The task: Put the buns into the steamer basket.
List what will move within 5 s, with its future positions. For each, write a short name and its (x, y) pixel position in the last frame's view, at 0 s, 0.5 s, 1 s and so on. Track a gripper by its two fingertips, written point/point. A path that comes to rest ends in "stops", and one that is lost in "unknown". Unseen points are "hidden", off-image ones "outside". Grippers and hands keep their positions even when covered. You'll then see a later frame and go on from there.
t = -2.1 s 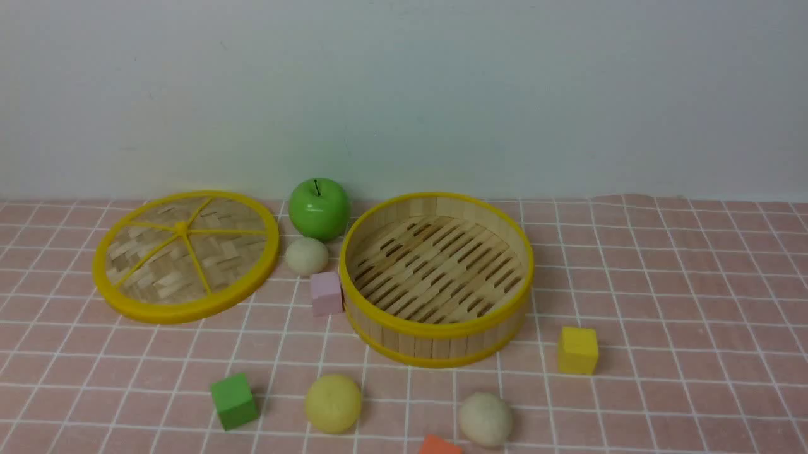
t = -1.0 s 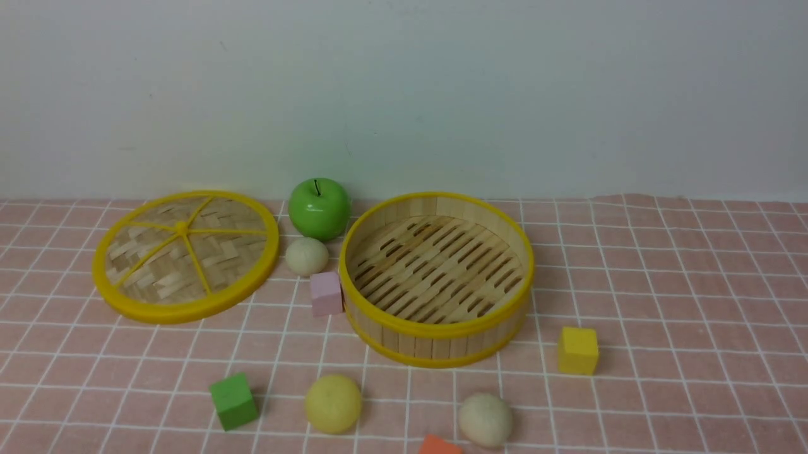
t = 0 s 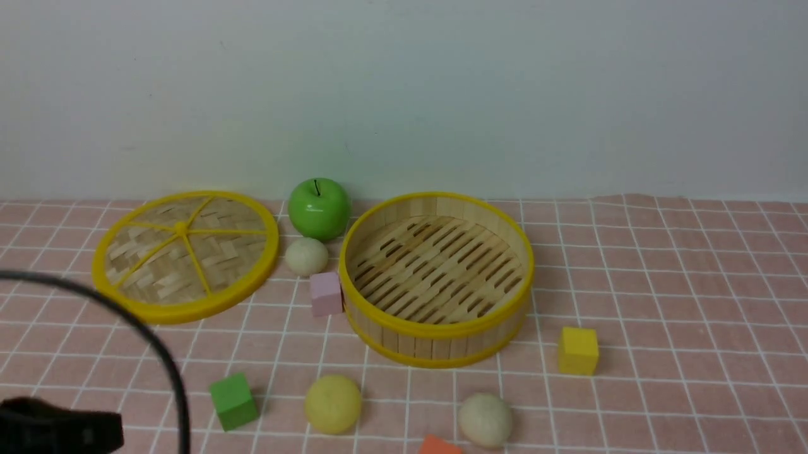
white bun: (306, 256) (306, 256) (306, 256) (306, 256) (306, 256) (306, 256) (304, 254) (314, 248) (384, 249) (383, 262) (383, 265)
robot's left gripper: (108, 428)/(108, 428) (200, 330)/(200, 330) (266, 312)/(266, 312) (296, 256)/(296, 256) (304, 243)/(306, 243) (294, 226)/(317, 230) (297, 243)/(317, 246) (298, 214)/(298, 214) (389, 232)/(390, 232) (379, 250)/(390, 255) (342, 207)/(363, 210)

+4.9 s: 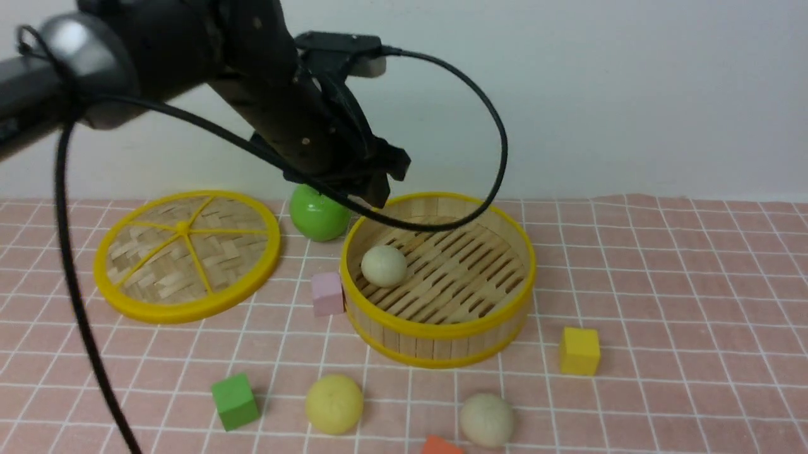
yellow bun: (333, 404) (333, 404) (333, 404) (331, 401) (333, 408) (352, 376) (388, 318) (409, 305) (430, 292) (438, 286) (438, 286)
robot's left gripper: (354, 192)/(388, 198) (296, 398)/(297, 398) (330, 385)/(361, 394) (322, 385)/(347, 395) (323, 393)/(347, 403) (334, 393)/(334, 393) (429, 283)/(429, 283) (442, 283)/(443, 283) (424, 221)/(463, 240) (298, 120)/(298, 120) (105, 384)/(105, 384)

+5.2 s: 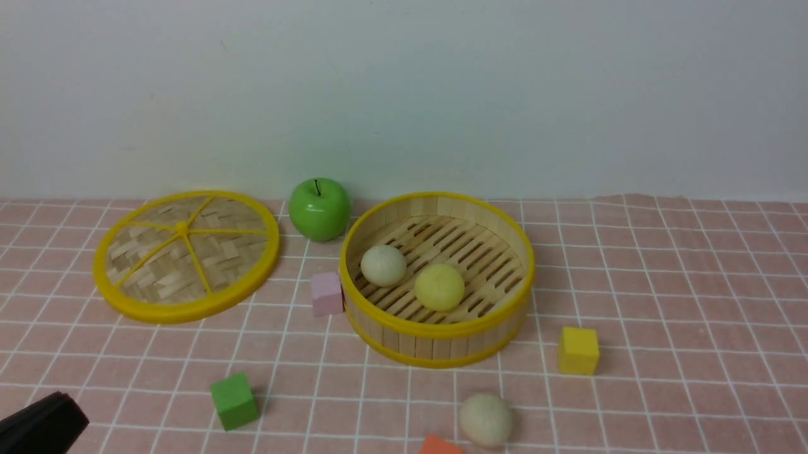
white bun: (485, 419) (485, 419) (485, 419) (485, 419) (485, 419) (486, 421) (487, 426) (494, 371) (499, 278) (489, 266) (486, 265)
robot's left gripper: (68, 409)/(68, 409) (100, 449)/(100, 449) (102, 452)/(102, 452) stops
robot's right gripper: outside outside outside (688, 446)/(692, 445) (486, 408)/(511, 395) (459, 418)/(488, 404) (461, 424)/(482, 414) (492, 389)/(494, 387) (493, 249)/(496, 248) (475, 264)/(510, 249) (662, 300)/(683, 292)

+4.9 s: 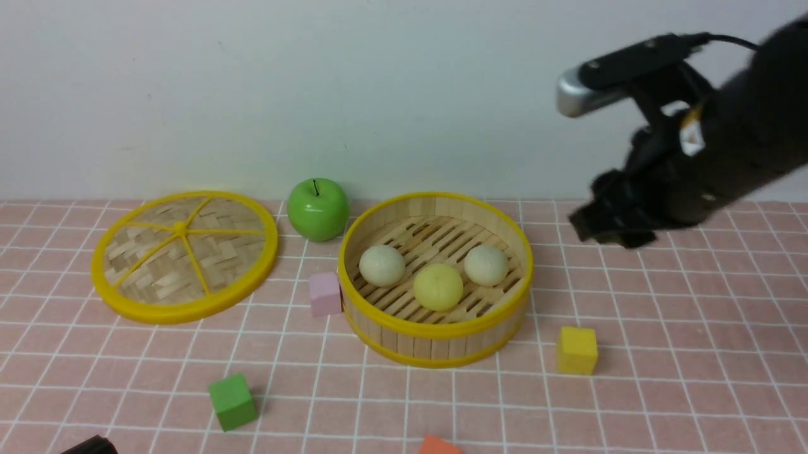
robot's left gripper: (102, 453)/outside (102, 453)/outside (101, 453)/outside (100, 452)/outside (99, 452)/outside (99, 452)/outside (94, 445)/(105, 452) (11, 443)/(11, 443) outside stops
robot's right gripper: (581, 228)/(620, 215) outside outside outside outside stops

